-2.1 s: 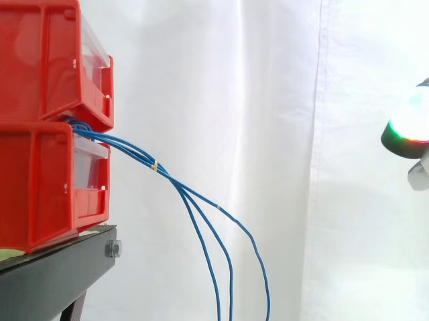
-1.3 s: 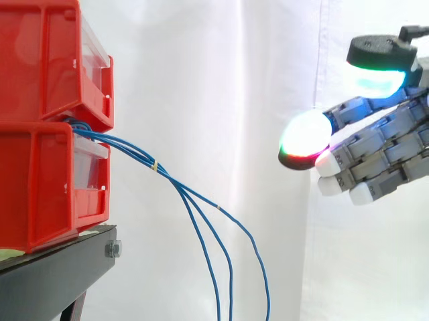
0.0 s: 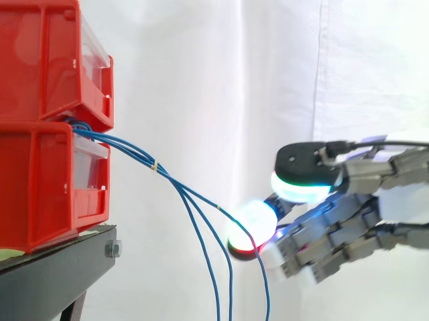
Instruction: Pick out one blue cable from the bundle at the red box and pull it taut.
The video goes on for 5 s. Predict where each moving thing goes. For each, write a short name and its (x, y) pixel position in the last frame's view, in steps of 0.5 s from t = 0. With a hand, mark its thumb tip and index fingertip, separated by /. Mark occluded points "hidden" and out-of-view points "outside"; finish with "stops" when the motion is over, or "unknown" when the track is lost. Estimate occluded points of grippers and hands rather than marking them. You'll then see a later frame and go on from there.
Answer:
blue cable: (182, 195) (180, 197) (177, 199) (178, 200) (187, 197) (187, 196) (185, 196) (188, 197) (192, 195) (199, 191) (216, 183)
blue cable: (188, 196) (184, 199) (181, 201) (184, 203) (195, 202) (194, 199) (192, 199) (194, 199) (198, 198) (207, 195) (229, 185)
blue cable: (206, 200) (203, 205) (200, 210) (202, 212) (211, 209) (212, 206) (211, 206) (212, 206) (217, 204) (227, 201) (245, 192)
five-fingered robot hand: (295, 187)/(250, 227) (256, 198)/(206, 236) (218, 208)/(162, 244) (195, 210)/(134, 246) (197, 198)/(132, 242) (203, 171)/(133, 223) (209, 165)/(143, 220) (207, 165)/(151, 214) (204, 156)/(152, 200) (203, 150)/(152, 191) (209, 150)/(160, 177)

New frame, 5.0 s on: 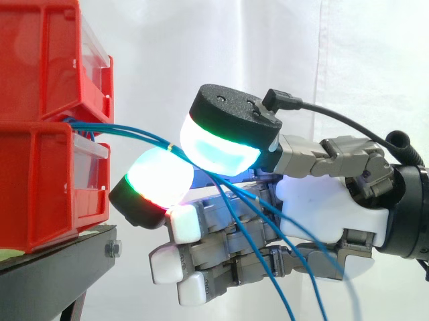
blue cable: (216, 183) (212, 171) (215, 178) (229, 173) (217, 178) (214, 186) (222, 185) (226, 179) (234, 179) (236, 176) (236, 171)
blue cable: (229, 185) (223, 179) (223, 184) (236, 179) (229, 187) (224, 193) (234, 189) (237, 182) (242, 181) (247, 178) (251, 173)
blue cable: (245, 192) (236, 191) (234, 196) (249, 189) (248, 197) (236, 201) (236, 200) (243, 206) (261, 203) (253, 206) (238, 211)
five-fingered robot hand: (209, 150)/(160, 177) (217, 147)/(165, 170) (230, 160)/(174, 181) (239, 153)/(181, 173) (233, 155)/(180, 186) (229, 168)/(183, 197) (239, 171)/(195, 195) (248, 179)/(204, 197) (246, 169)/(202, 190) (249, 161)/(199, 184) (254, 156)/(197, 178)

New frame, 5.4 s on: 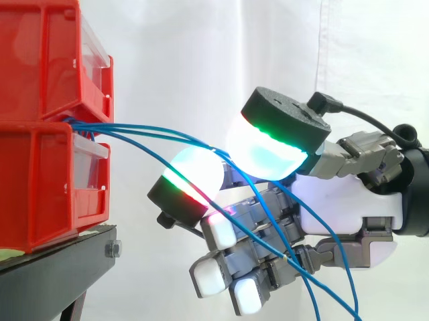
blue cable: (236, 168) (236, 166) (236, 163) (236, 161) (238, 162) (239, 162) (238, 161) (239, 160) (241, 160) (242, 159) (244, 150)
blue cable: (255, 169) (252, 168) (249, 167) (246, 167) (251, 163) (255, 161) (260, 161) (262, 160) (257, 159) (252, 168) (239, 176)
blue cable: (226, 215) (221, 214) (217, 214) (212, 213) (213, 214) (215, 214) (219, 212) (224, 211) (228, 210) (226, 210) (212, 211)
five-fingered robot hand: (257, 151)/(195, 174) (250, 144)/(194, 171) (242, 138)/(193, 169) (234, 131)/(192, 166) (232, 119)/(191, 165) (233, 113)/(192, 164) (239, 116)/(194, 163) (240, 117)/(195, 163) (226, 113)/(197, 162) (229, 121)/(198, 161) (223, 106)/(195, 149)

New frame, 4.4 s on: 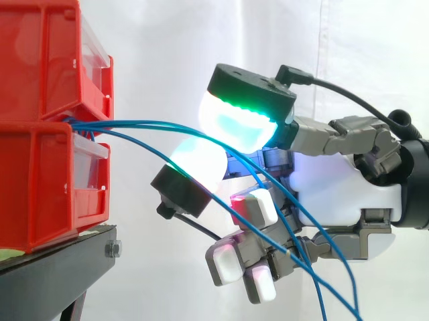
blue cable: (241, 160) (244, 151) (246, 142) (247, 136) (246, 146) (246, 154) (250, 162) (269, 149) (272, 146) stops
blue cable: (255, 166) (242, 174) (229, 183) (219, 190) (214, 191) (213, 194) (218, 195) (252, 183) (268, 177) stops
blue cable: (229, 209) (215, 211) (200, 212) (188, 213) (184, 213) stops
five-fingered robot hand: (230, 124)/(199, 163) (224, 109)/(195, 151) (218, 94)/(191, 140) (214, 88)/(191, 133) (213, 102)/(192, 142) (216, 117)/(197, 155) (234, 135)/(216, 174) (287, 132)/(270, 172) (317, 134)/(300, 174) (324, 135)/(303, 174) (324, 134)/(302, 173)

